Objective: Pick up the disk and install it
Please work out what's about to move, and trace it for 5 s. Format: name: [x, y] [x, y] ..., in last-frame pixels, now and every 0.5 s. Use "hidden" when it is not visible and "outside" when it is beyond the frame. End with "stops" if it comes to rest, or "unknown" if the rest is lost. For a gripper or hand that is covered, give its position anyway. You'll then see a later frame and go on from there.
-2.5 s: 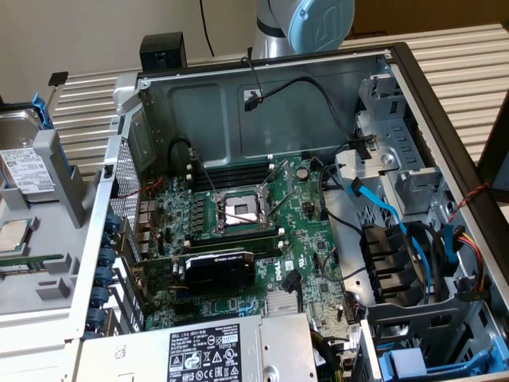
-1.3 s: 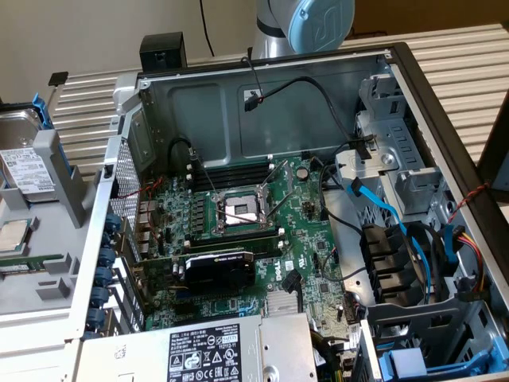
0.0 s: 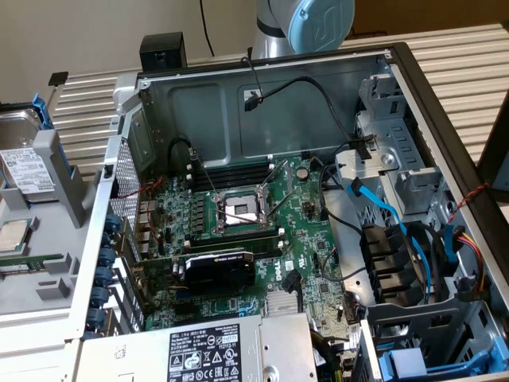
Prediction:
hard disk in blue caddy: [25, 155] [26, 154] [26, 154] [26, 154] [25, 155] [25, 156] [24, 156] [24, 156] [23, 154] [23, 152] [21, 146]

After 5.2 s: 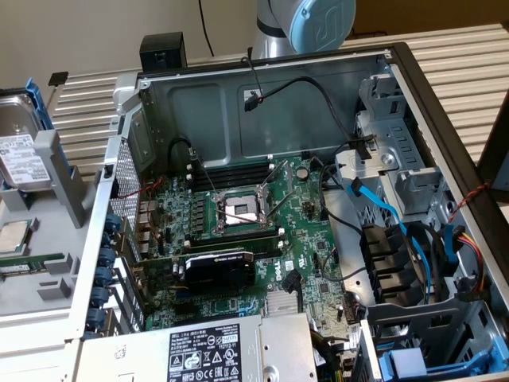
hard disk in blue caddy: [21, 143] [19, 137] [17, 132] [15, 126] [13, 118] [10, 107] [9, 97] [10, 88] [12, 78] [15, 66] [18, 50]

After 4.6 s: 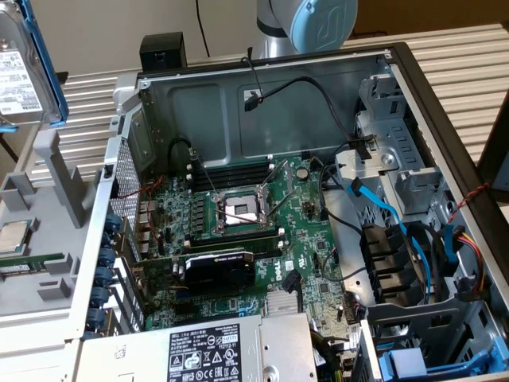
hard disk in blue caddy: [15, 64] [19, 47] [25, 32] [33, 22] [41, 15] [52, 12] [62, 8] [74, 6] [83, 7] [90, 8] [97, 9]

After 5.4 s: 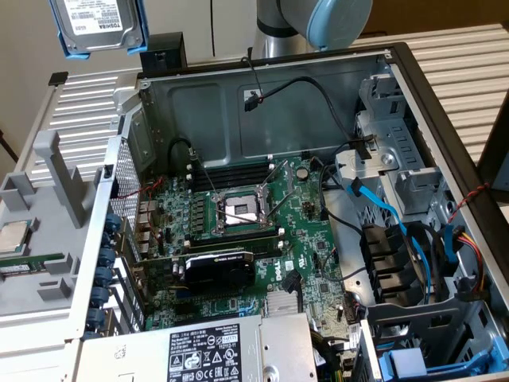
hard disk in blue caddy: [98, 9] [111, 8] [124, 8] [136, 8] [145, 9] [153, 11] [169, 10] [187, 8] [205, 6] [223, 5] [238, 3]

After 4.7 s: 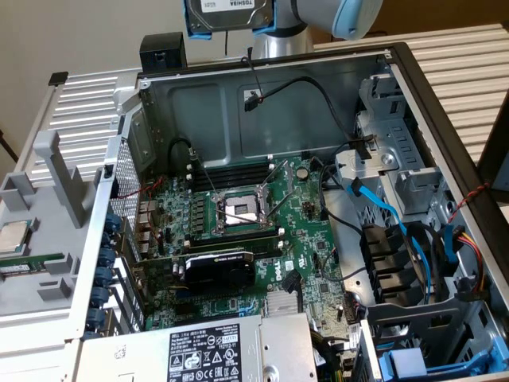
hard disk in blue caddy: [230, 4] [244, 2] [260, 1] hidden hidden hidden hidden hidden [295, 2] [298, 4] [301, 6]

